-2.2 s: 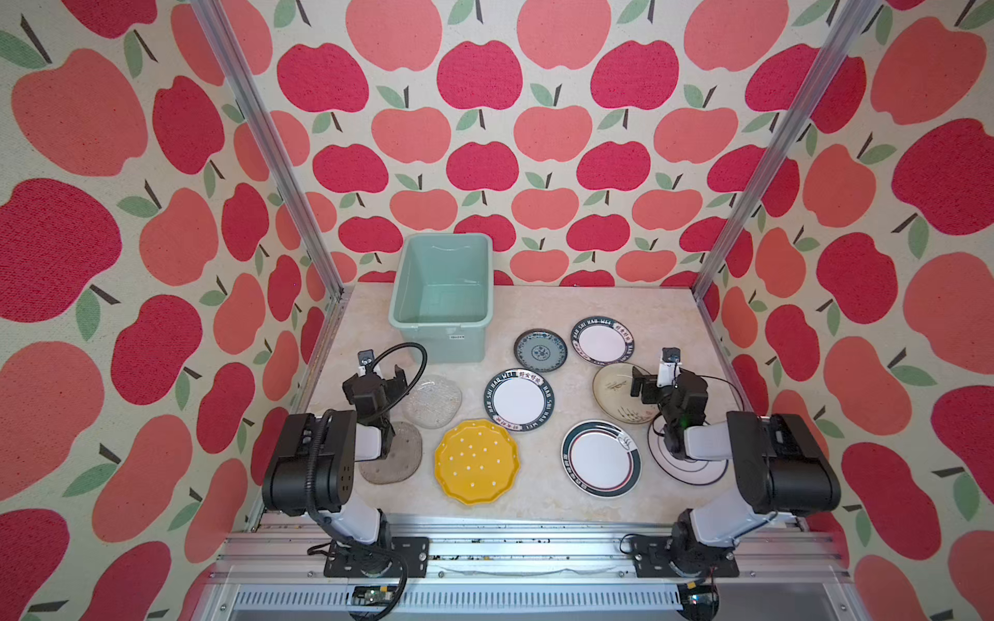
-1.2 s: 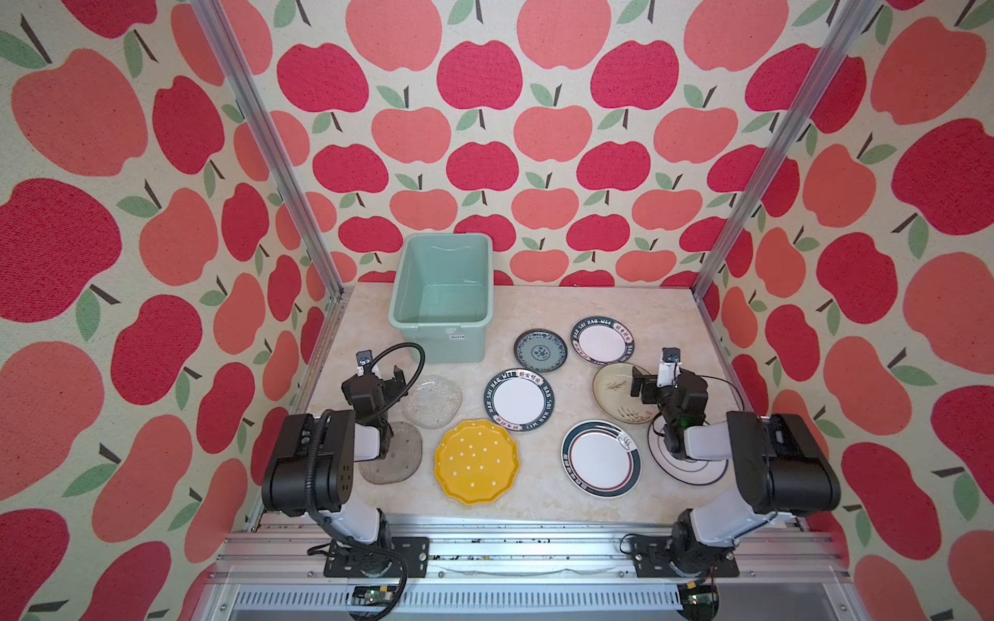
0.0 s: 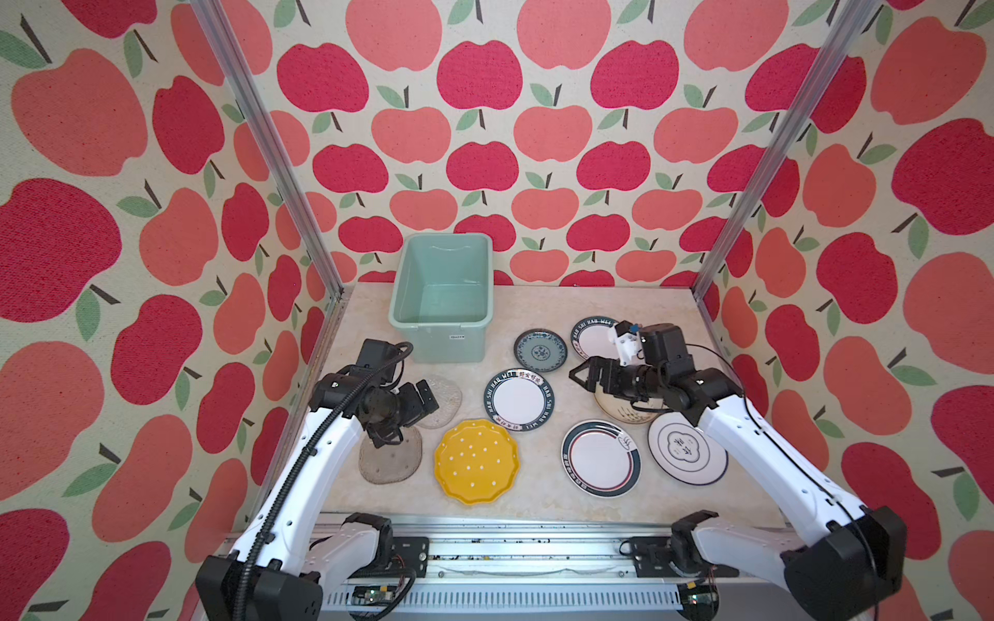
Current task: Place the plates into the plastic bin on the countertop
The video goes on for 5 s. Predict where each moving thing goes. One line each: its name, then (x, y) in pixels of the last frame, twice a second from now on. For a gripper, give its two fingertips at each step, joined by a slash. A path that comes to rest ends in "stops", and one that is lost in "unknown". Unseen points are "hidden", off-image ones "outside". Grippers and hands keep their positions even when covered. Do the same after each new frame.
yellow dotted plate: (475, 461) (475, 461) (475, 461) (475, 461) (475, 461) (471, 455) (469, 447) (480, 435) (506, 391) (502, 374) (498, 364)
left gripper: (422, 380)/(436, 407) (443, 422)/(453, 449) (447, 422)/(459, 446) (452, 421)/(464, 444) (453, 422)/(466, 446) (452, 424)/(464, 447) (453, 422)/(466, 446) (449, 410)/(466, 432) (444, 385)/(462, 400) (473, 377)/(480, 386) (478, 367)/(481, 372)
right gripper: (570, 376)/(592, 359) (508, 438)/(523, 410) (498, 438)/(515, 411) (488, 438)/(506, 411) (491, 439)/(509, 415) (486, 435)/(508, 415) (485, 441)/(500, 427) (501, 435)/(512, 424) (528, 395)/(532, 389) (525, 377)/(530, 371) (520, 369)/(525, 363)

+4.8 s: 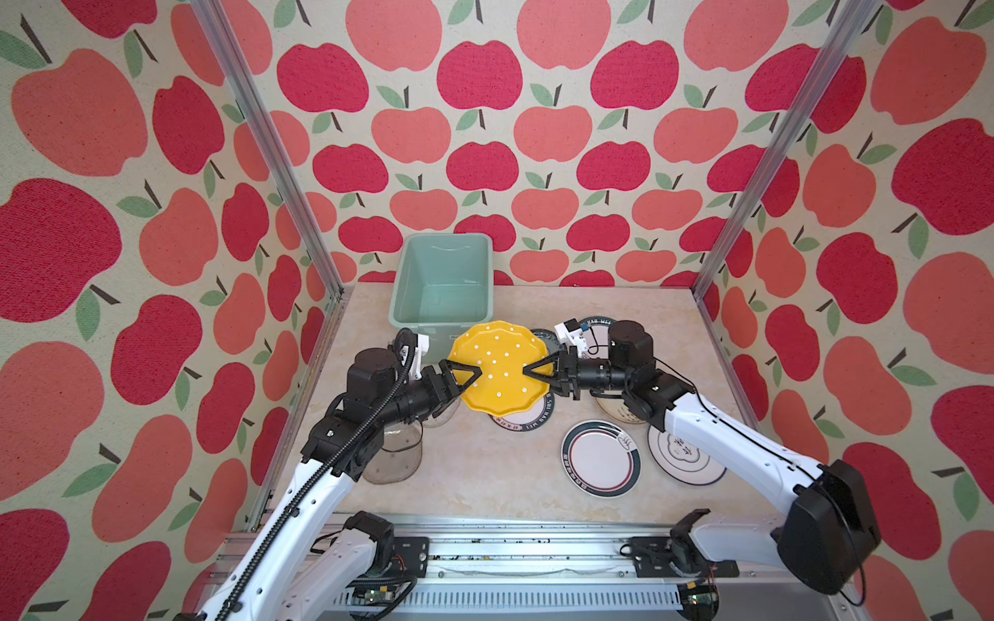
yellow dotted plate: (500, 368) (494, 359) (491, 354) (486, 341) (477, 296) (459, 266) (454, 260) (458, 272) (464, 286) (466, 292) (466, 299)
left gripper: (478, 368)/(481, 374) (477, 365)/(480, 369) (474, 363)/(477, 368) (472, 352)/(475, 356) (469, 306)/(472, 310) (457, 275)/(460, 279) (453, 267)/(456, 271) (457, 275)/(460, 279) (461, 286)/(464, 290) (463, 290)/(466, 295) (467, 292)/(473, 298)
right gripper: (522, 373)/(527, 366) (517, 365)/(522, 359) (513, 360)/(517, 354) (543, 347)/(540, 331) (583, 352)/(578, 336) (585, 371)/(578, 354) (586, 383)/(578, 366) (586, 391)/(578, 374) stops

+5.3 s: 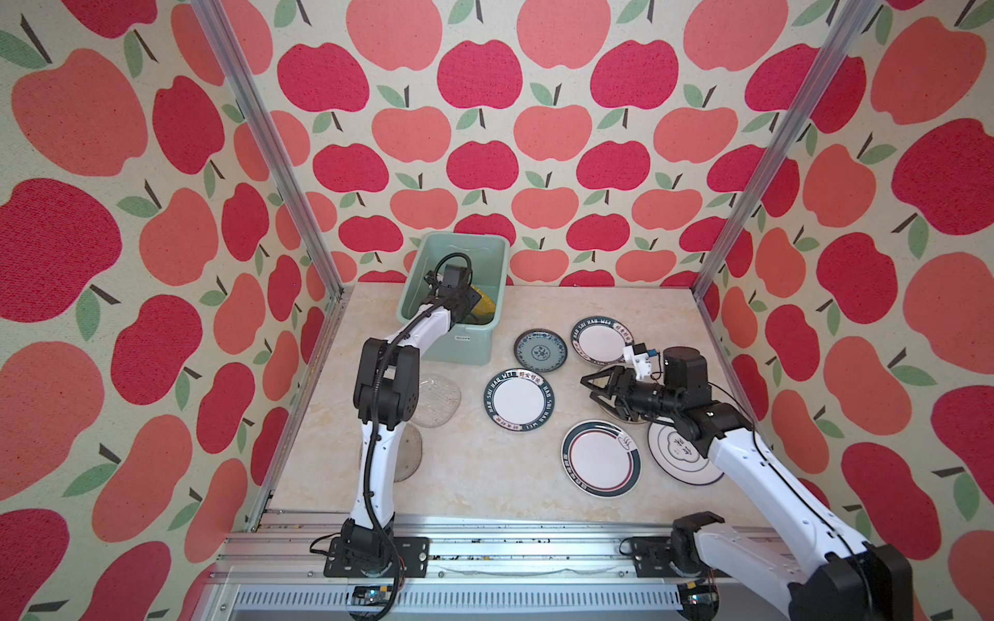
left gripper: (469, 293)/(477, 300) (470, 294)/(479, 304) (470, 295)/(482, 308) (472, 286)/(485, 302) (473, 271)/(485, 293) (462, 301)/(478, 321) (454, 356)/(473, 372) (460, 378)/(479, 397) (472, 382)/(490, 400) (480, 382)/(497, 397) (481, 377)/(498, 392)
right gripper: (590, 394)/(581, 379) (590, 394)/(580, 379) (589, 394)/(580, 380) (589, 394)/(579, 380) (591, 392)/(582, 379) (593, 385)/(593, 373) (575, 386)/(590, 369) (557, 389)/(574, 369) (546, 389)/(562, 370) (542, 390)/(555, 376) (545, 390)/(554, 381)

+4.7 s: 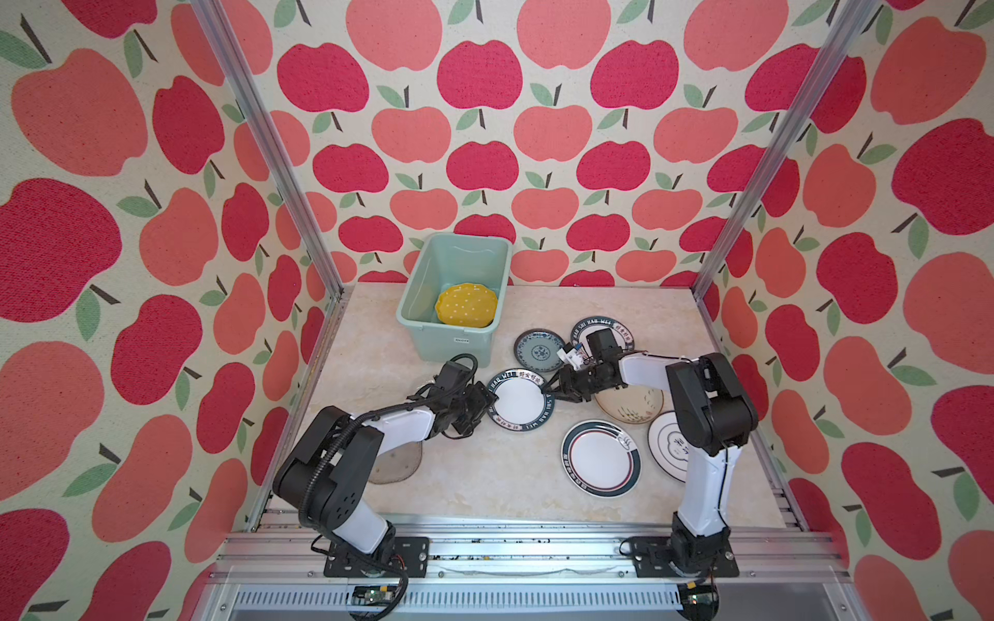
white plate with lettered green rim: (519, 399) (519, 397) (519, 396) (519, 375) (514, 368) (508, 369) (506, 366) (502, 354) (485, 315) (468, 275) (456, 246)
left gripper: (481, 382)/(499, 396) (481, 373)/(497, 389) (480, 365)/(495, 382) (461, 362)/(480, 376) (475, 363)/(486, 373) (486, 362)/(491, 368) (489, 365)/(494, 369) (488, 354)/(491, 359) (471, 317)/(474, 322) (454, 280)/(457, 285) (445, 253)/(448, 257)
right gripper: (542, 390)/(553, 379) (547, 390)/(555, 382) (551, 391)/(556, 385) (554, 375)/(559, 369) (551, 368)/(556, 362) (542, 369)/(547, 363) (542, 368)/(547, 362) (565, 356)/(561, 342) (574, 361)/(573, 349) (582, 367)/(586, 357) (587, 371)/(593, 362)

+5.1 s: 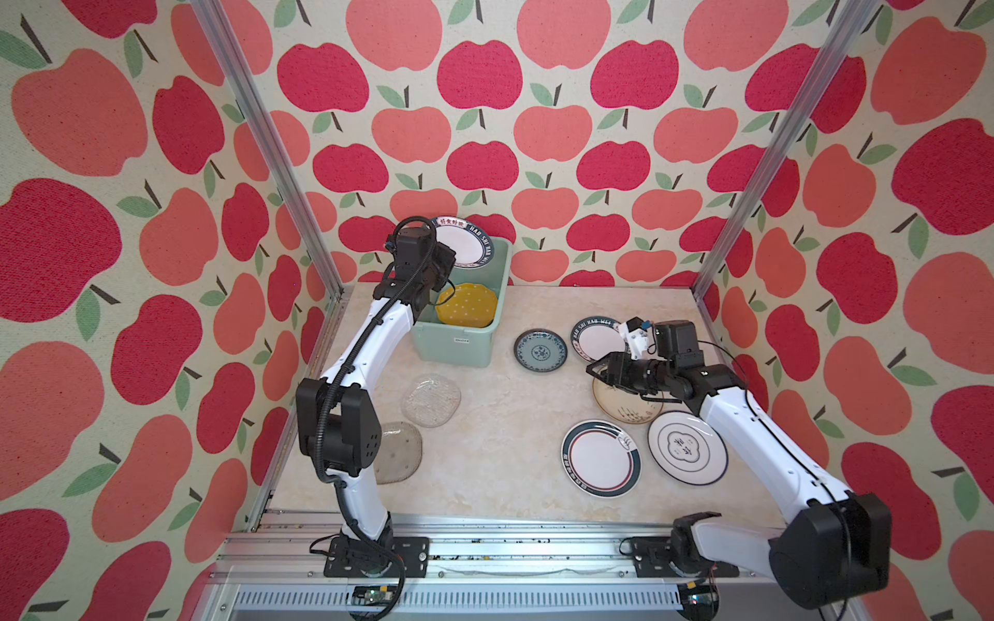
white plate with lettered green rim: (455, 244) (461, 258) (464, 279) (464, 295) (464, 299) stops
left gripper: (446, 250)/(449, 255) (457, 261)/(460, 265) (463, 281)/(466, 286) (463, 293)/(466, 298) (463, 298)/(466, 302) (463, 298)/(469, 306) (466, 291)/(473, 306) (467, 283)/(475, 300) (464, 268)/(473, 283) (479, 254)/(492, 275) (518, 307)/(527, 337)
right gripper: (587, 371)/(593, 362) (584, 373)/(590, 363) (581, 374)/(587, 365) (579, 374)/(586, 365) (579, 374)/(586, 365) (584, 370)/(590, 361) (586, 369)/(592, 360) (586, 364)/(595, 353) (592, 351)/(606, 338) (612, 338)/(630, 324) (647, 357)/(647, 339)

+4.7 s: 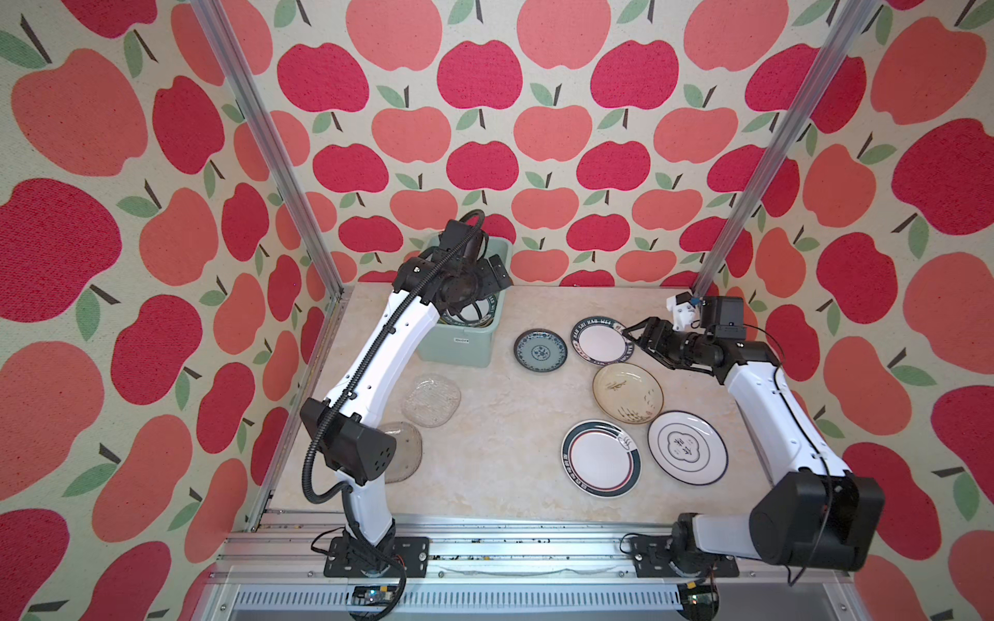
white plate with green and red rings: (599, 458) (599, 458) (599, 458) (599, 458) (598, 457) (590, 453) (583, 449) (581, 445) (579, 441) (583, 427) (586, 414)
left gripper: (497, 255)/(513, 284) (533, 342)/(537, 373) (549, 372)/(557, 403) (562, 389)/(570, 421) (568, 389)/(575, 420) (568, 387)/(577, 415) (565, 388)/(574, 415) (563, 389)/(573, 415) (561, 390)/(572, 416) (560, 368)/(568, 395) (559, 346)/(564, 373)
right gripper: (624, 334)/(645, 320) (662, 373)/(649, 352) (630, 420)/(637, 396) (616, 456)/(631, 429) (614, 467)/(627, 440) (604, 460)/(619, 438) (597, 454)/(612, 437) (595, 450)/(608, 437) (593, 447)/(604, 438) (598, 435)/(607, 427) (602, 423)/(609, 416)

